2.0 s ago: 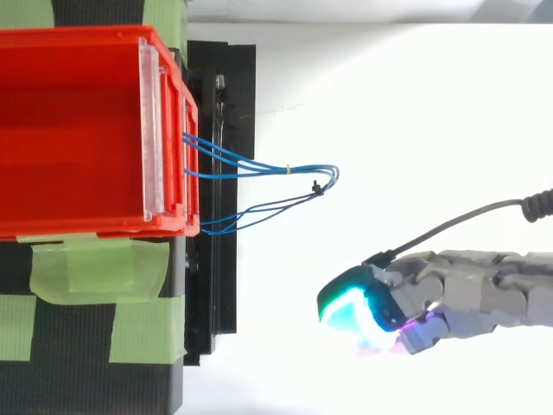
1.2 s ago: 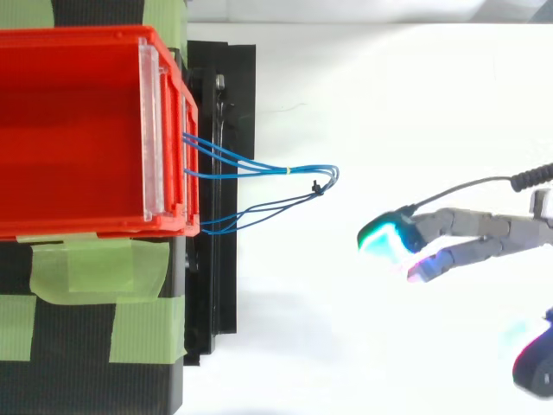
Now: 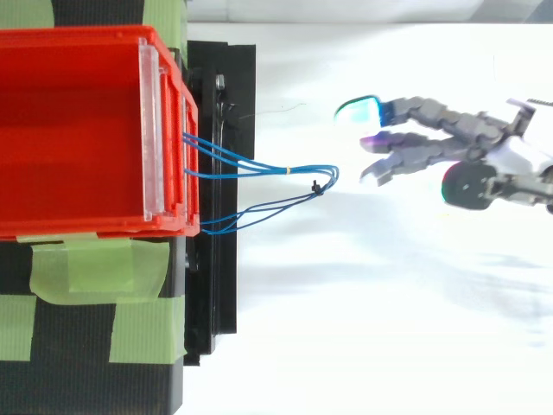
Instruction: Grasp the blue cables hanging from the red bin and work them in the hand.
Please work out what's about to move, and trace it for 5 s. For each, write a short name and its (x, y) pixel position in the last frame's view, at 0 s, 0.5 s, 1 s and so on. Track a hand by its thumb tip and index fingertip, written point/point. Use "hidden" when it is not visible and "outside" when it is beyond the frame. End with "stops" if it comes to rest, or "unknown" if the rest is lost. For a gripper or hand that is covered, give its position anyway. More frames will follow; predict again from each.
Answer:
blue cable bundle: (268, 183) (259, 163) (261, 168) (269, 183) (291, 193) (317, 194) (353, 156) (363, 148) (374, 140) (377, 133) (375, 132)
robot hand: (438, 183)/(341, 123) (366, 214)/(283, 140) (365, 169)/(291, 105) (314, 191)/(244, 123) (318, 190)/(257, 131) (363, 182)/(293, 131) (448, 146)/(354, 112) (464, 139)/(380, 122) (481, 131)/(405, 132) (479, 111)/(401, 121) (454, 104)/(395, 121)

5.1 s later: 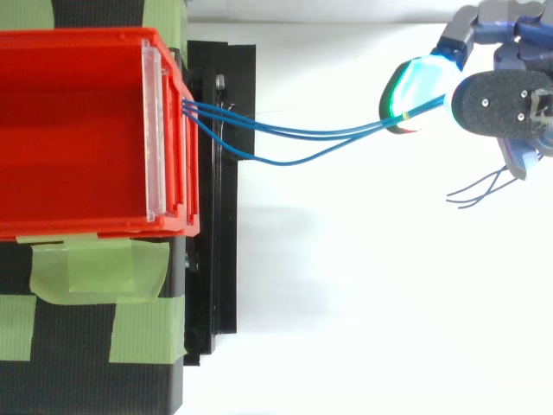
blue cable bundle: (374, 132) (375, 138) (372, 127) (369, 118) (369, 123) (371, 132) (373, 142) (376, 148) (380, 144) (377, 130) (376, 121)
robot hand: (448, 103)/(394, 122) (450, 110)/(394, 131) (435, 95)/(387, 113) (430, 85)/(381, 100) (431, 95)/(376, 106) (432, 111)/(374, 121) (431, 130)/(377, 143) (430, 137)/(381, 155) (426, 126)/(384, 150) (418, 114)/(371, 136) (419, 103)/(370, 126)

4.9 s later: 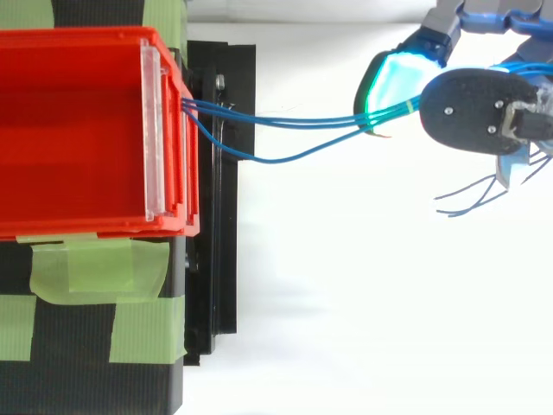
robot hand: (419, 105)/(371, 127) (416, 100)/(365, 117) (421, 105)/(355, 106) (436, 121)/(356, 112) (434, 134)/(366, 128) (424, 132)/(370, 131) (413, 119)/(362, 123) (401, 113)/(360, 118) (400, 119)/(359, 117) (397, 122)/(356, 115) (394, 128)/(352, 119)

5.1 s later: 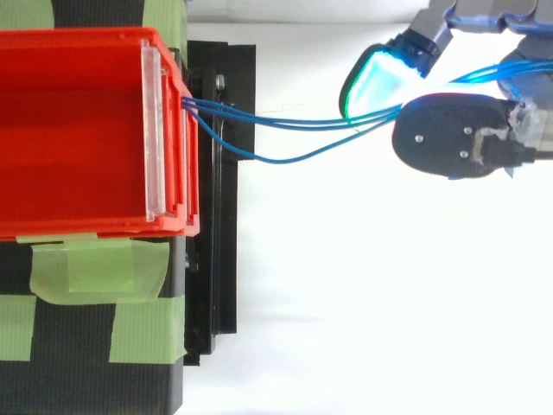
blue cable bundle: (381, 118) (381, 124) (381, 116) (381, 120) (382, 126) (385, 164) (387, 201) (387, 195) (386, 188) (385, 181) (386, 192)
robot hand: (393, 130)/(352, 120) (395, 134)/(351, 129) (393, 123)/(351, 114) (396, 129)/(350, 117) (410, 147)/(350, 121) (419, 185)/(367, 162) (412, 208)/(383, 203) (410, 206)/(381, 197) (410, 207)/(374, 188) (410, 209)/(367, 178) (417, 221)/(371, 190)

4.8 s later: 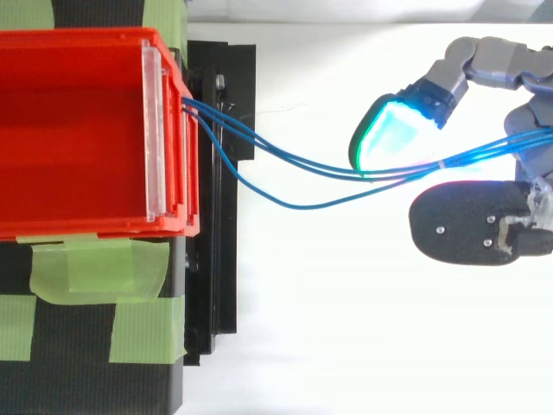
blue cable bundle: (385, 177) (389, 215) (391, 231) (390, 216) (389, 210) (391, 194) (392, 191) (391, 192) (393, 188) (391, 203) (394, 216)
robot hand: (410, 210)/(363, 173) (428, 237)/(384, 217) (431, 244)/(393, 235) (426, 234)/(376, 217) (417, 224)/(372, 210) (412, 212)/(364, 186) (412, 211)/(360, 181) (410, 207)/(359, 182) (414, 203)/(359, 176) (444, 237)/(367, 196) (440, 244)/(377, 211)

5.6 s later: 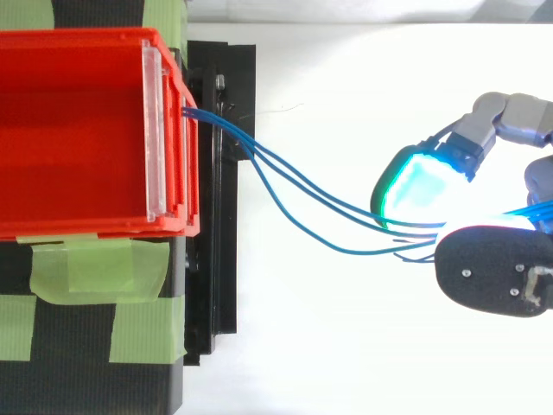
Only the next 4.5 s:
blue cable bundle: (397, 231) (398, 229) (400, 221) (402, 213) (402, 212) (404, 209) (405, 207) (406, 209) (404, 215) (404, 213)
robot hand: (435, 252)/(388, 229) (436, 247)/(387, 225) (442, 236)/(391, 215) (441, 228)/(392, 205) (441, 224)/(393, 203) (442, 219)/(393, 197) (446, 222)/(396, 193) (445, 241)/(399, 198) (443, 240)/(403, 210) (440, 235)/(404, 210)

